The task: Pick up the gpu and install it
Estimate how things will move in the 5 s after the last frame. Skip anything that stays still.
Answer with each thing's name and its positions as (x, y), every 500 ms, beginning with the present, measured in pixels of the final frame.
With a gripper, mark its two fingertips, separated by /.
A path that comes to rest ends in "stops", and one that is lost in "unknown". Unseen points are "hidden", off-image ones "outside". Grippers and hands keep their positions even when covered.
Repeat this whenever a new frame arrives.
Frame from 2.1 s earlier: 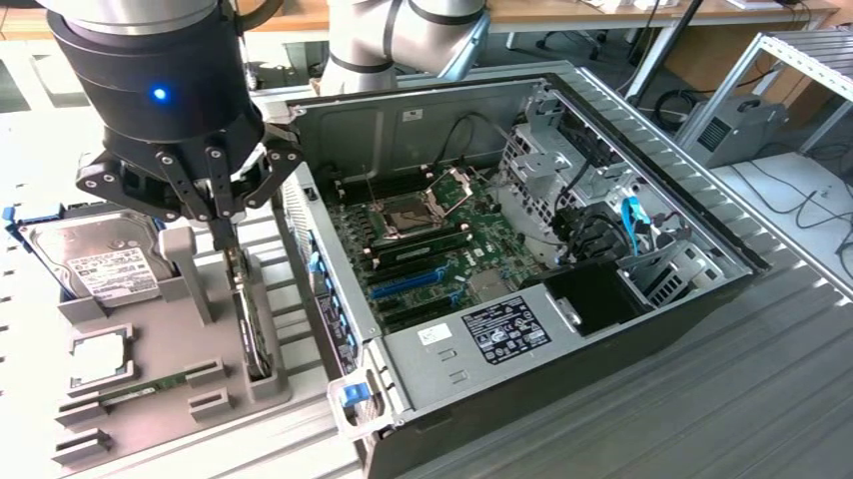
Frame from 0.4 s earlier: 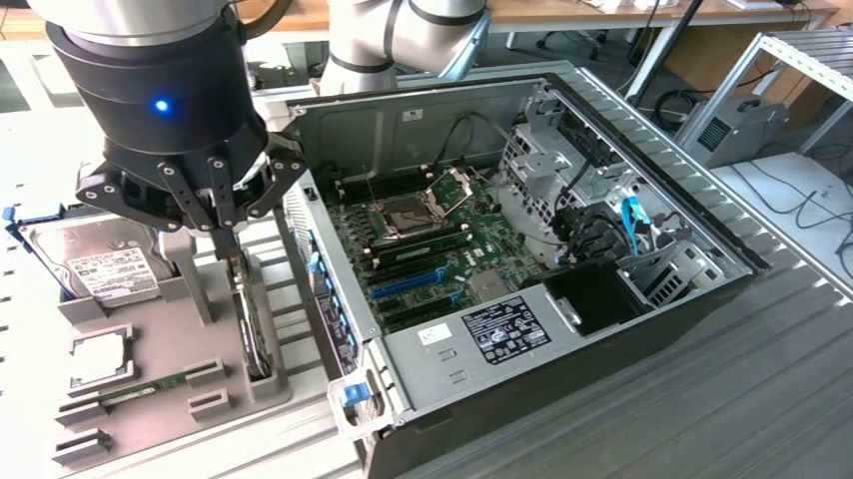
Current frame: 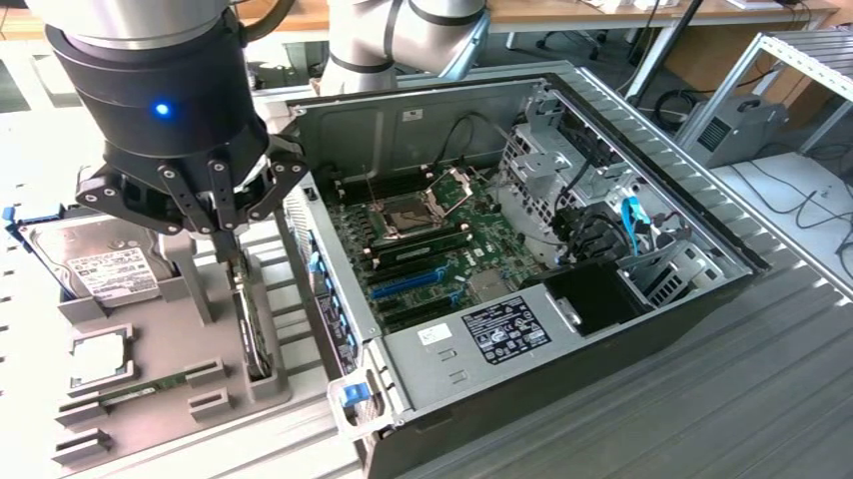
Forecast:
gripper: (233, 252)/(232, 252) (234, 255)/(233, 255) (234, 258)/(234, 258) (235, 260)/(234, 260) (236, 262)/(235, 262) (236, 263)/(235, 263) (236, 261)/(235, 261) (236, 259)/(235, 259) (236, 259)/(235, 259) (236, 259)/(235, 259) (260, 266)/(216, 275)

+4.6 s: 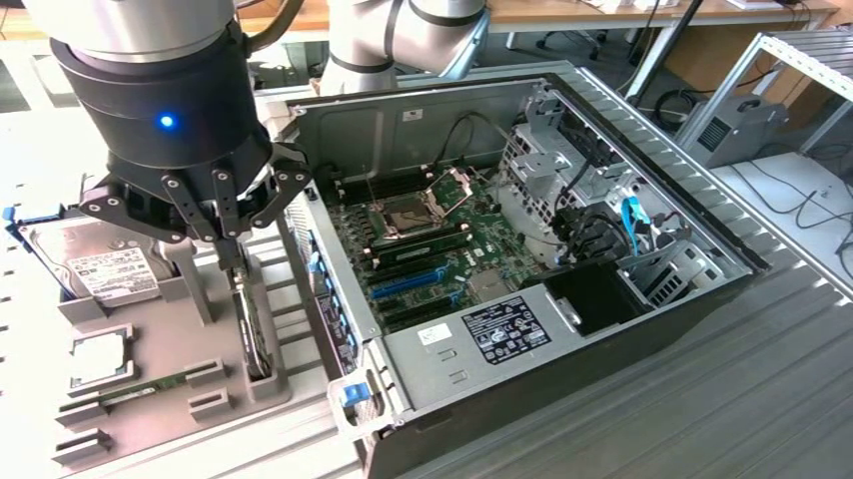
gripper: (236, 259)/(235, 259) (262, 272)/(218, 282) (264, 281)/(222, 291) (264, 283)/(222, 293) (265, 286)/(223, 295) (265, 288)/(224, 297) stops

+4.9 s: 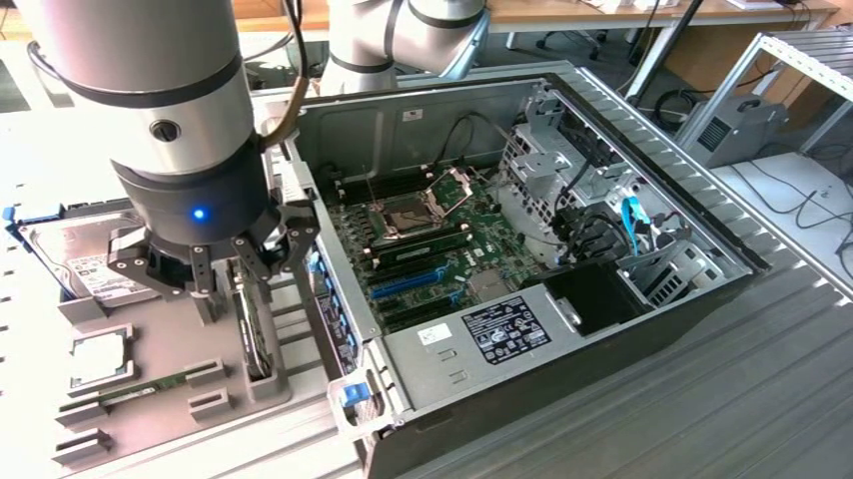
gripper: (267, 295)/(227, 304) (266, 292)/(226, 301) (266, 291)/(226, 300) (265, 290)/(226, 299) (265, 290)/(226, 299) (265, 291)/(226, 300) (265, 291)/(226, 300) (265, 291)/(225, 300) (260, 287)/(221, 296) (257, 282)/(219, 291) (256, 277)/(218, 286)

